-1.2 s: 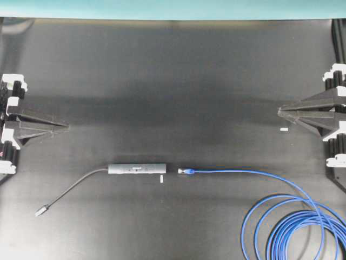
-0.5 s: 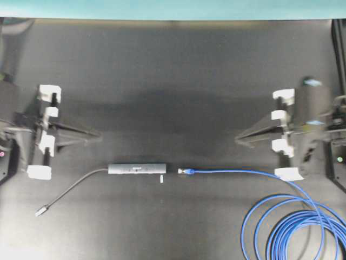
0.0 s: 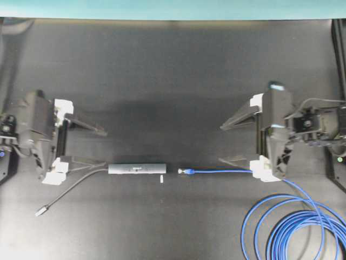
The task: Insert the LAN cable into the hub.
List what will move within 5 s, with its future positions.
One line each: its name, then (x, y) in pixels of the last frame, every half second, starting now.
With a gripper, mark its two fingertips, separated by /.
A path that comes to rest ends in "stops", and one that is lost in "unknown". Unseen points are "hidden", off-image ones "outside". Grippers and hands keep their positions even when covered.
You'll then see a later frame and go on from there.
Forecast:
grey USB hub: (137, 168) (137, 168) (137, 168) (139, 165) (138, 163) (133, 164) (128, 164) stops
blue LAN cable plug: (187, 171) (187, 171) (187, 171) (187, 171) (187, 171) (187, 171) (187, 171) (187, 173) (180, 173) (168, 171) (167, 170)
robot's left gripper: (113, 129)/(111, 161) (122, 136)/(120, 165) (142, 150)/(140, 178) (144, 158)/(143, 176) (149, 161)/(149, 173) (143, 159)/(143, 172) (138, 157)/(138, 170) stops
robot's right gripper: (218, 160)/(219, 122) (210, 161)/(211, 124) (209, 160)/(211, 124) (209, 161)/(212, 125) (212, 171)/(214, 136) (190, 179)/(191, 147) (188, 192)/(187, 162) (188, 178)/(188, 169) (177, 177)/(177, 168) (163, 172)/(163, 163) (162, 169)/(162, 160)

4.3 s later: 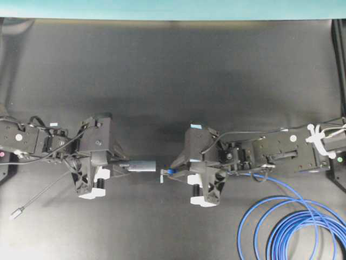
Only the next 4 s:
grey USB hub: (126, 166) (127, 166) (127, 166) (128, 166) (130, 167) (133, 166) (135, 165) (134, 164) (129, 163)
blue LAN cable plug: (169, 172) (167, 170) (166, 169) (164, 167) (164, 168) (165, 168) (166, 168) (165, 167) (161, 166)
robot's left gripper: (139, 158)/(138, 171) (139, 158)/(138, 171) (140, 157)/(140, 169) (141, 158)/(141, 171) (143, 158)/(143, 171) (146, 158)/(145, 171) (153, 156)/(152, 170) (147, 156)/(146, 169) (144, 155)/(143, 168)
robot's right gripper: (167, 176)/(167, 167) (161, 167)/(162, 158) (162, 171)/(162, 162) (161, 171)/(161, 162) (160, 171)/(160, 162) (159, 172)/(159, 163) (159, 173)/(159, 164) (165, 173)/(165, 163) (177, 187)/(178, 153)

